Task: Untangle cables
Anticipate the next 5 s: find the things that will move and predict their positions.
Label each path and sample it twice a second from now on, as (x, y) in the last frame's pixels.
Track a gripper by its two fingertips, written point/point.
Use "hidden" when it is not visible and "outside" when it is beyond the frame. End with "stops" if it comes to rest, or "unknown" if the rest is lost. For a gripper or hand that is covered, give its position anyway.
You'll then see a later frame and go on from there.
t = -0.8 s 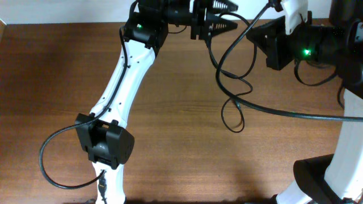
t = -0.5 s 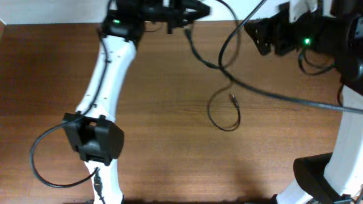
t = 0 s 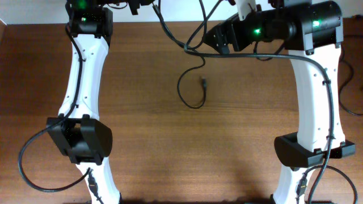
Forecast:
black cable with looped end: (189, 54) (187, 57) (175, 58) (162, 59) (159, 60) (163, 60) (167, 60) (179, 74) stops
robot's left gripper: outside outside outside outside outside outside outside/(161, 2) outside (96, 67)/(132, 73) (77, 84)/(116, 86) (79, 93)/(117, 94)
robot's right gripper: (204, 39)/(226, 24) (195, 47)/(215, 27) (190, 44)/(207, 29) outside (168, 37)/(187, 10) (168, 29)/(169, 28) (229, 4)/(229, 4) (232, 7)/(233, 7) (209, 14)/(209, 14) (155, 58)/(173, 57) (173, 56)/(191, 57)

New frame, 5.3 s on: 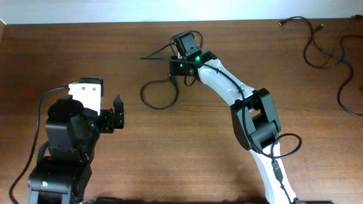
black cable with looped end: (180, 74) (259, 92) (338, 110) (340, 119) stops
robot's left gripper: (80, 95)/(118, 97) (82, 95)/(120, 97) (88, 92)/(123, 95) (88, 90)/(123, 92) (89, 90)/(125, 93) (86, 99)/(123, 103) (87, 100)/(123, 104) (38, 27)/(103, 40) (76, 126)/(121, 129) (102, 123)/(133, 127) (102, 123)/(133, 127)
robot's right gripper: (176, 67)/(176, 67) outside outside outside (315, 94)/(362, 91) (268, 121)/(296, 121) (256, 126)/(284, 122) stops

